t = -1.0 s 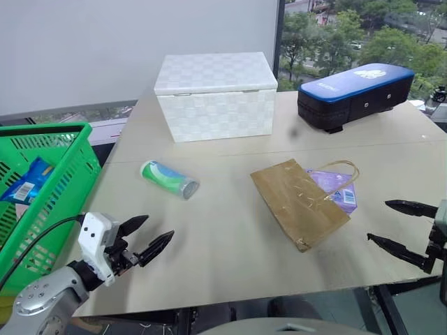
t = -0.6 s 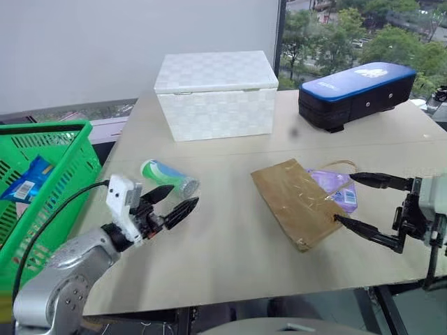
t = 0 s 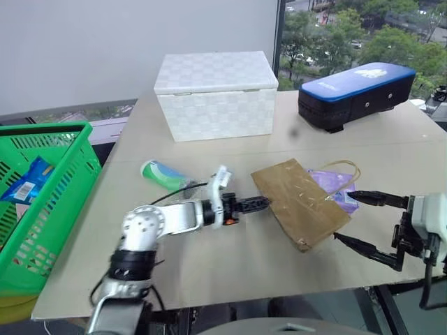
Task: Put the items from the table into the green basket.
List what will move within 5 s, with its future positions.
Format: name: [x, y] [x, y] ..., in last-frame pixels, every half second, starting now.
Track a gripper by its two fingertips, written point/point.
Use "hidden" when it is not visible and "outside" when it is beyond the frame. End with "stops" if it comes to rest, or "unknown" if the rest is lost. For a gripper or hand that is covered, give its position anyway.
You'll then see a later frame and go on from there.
brown paper bag: [301, 203] [290, 192] [182, 135] [209, 159] [213, 159] [217, 158] [216, 161] [225, 165] [230, 163] [236, 162] [232, 164]
green and blue can: [170, 179] [160, 182] [170, 179] [174, 177] [175, 176] [181, 175] [179, 177] [140, 190] [126, 198] [141, 187] [163, 180]
purple soft packet: [330, 192] [323, 190] [330, 193] [337, 196] [337, 196] [339, 198] [334, 197] [344, 200] [351, 203] [355, 206] [351, 203]
left gripper: [270, 200]/[271, 204] [268, 193]/[267, 197] [166, 119]/[167, 125] [195, 126]/[191, 134] [198, 137]/[195, 154] [183, 151]/[181, 169] [179, 159]/[170, 176] [112, 115]/[142, 139] [105, 155]/[128, 153] [126, 185]/[137, 191] [155, 176]/[177, 179]
right gripper: [347, 193]/[334, 234] [353, 197]/[337, 237] [339, 188]/[325, 227] [337, 185]/[323, 223] [330, 178]/[316, 219] [321, 169]/[309, 213] [314, 167]/[303, 214] [305, 153]/[294, 198] [299, 150]/[288, 195] [298, 154]/[290, 200] [302, 163]/[293, 206]

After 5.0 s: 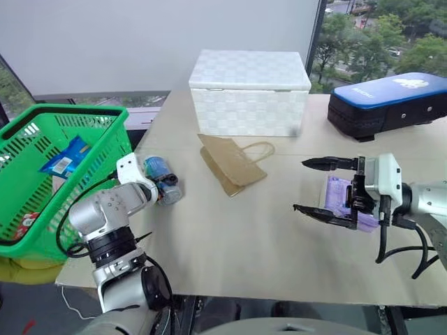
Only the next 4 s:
brown paper bag: [232, 164] [229, 164] [234, 163] [233, 164] [197, 171] [163, 179] [198, 166] [251, 158] [259, 158]
green and blue can: [163, 180] [112, 147] [51, 128] [72, 172] hidden hidden hidden [74, 174] hidden
purple soft packet: [351, 203] [347, 201] [353, 205] [356, 207] [330, 192] [307, 179] [180, 87] [24, 120] [40, 184]
left gripper: [155, 176]/[177, 179] [108, 150]/[129, 149] [80, 114]/[100, 106] [174, 131]/[184, 121] [245, 159]/[249, 157] [299, 180]/[298, 184] [168, 103]/[175, 99] [20, 137]/[25, 133] [142, 102]/[182, 112]
right gripper: [302, 163]/[293, 206] [298, 156]/[288, 201] [293, 148]/[283, 193] [309, 159]/[296, 201] [342, 177]/[322, 214] [367, 192]/[341, 223] [292, 131]/[273, 172] [261, 117]/[251, 168] [287, 135]/[273, 175]

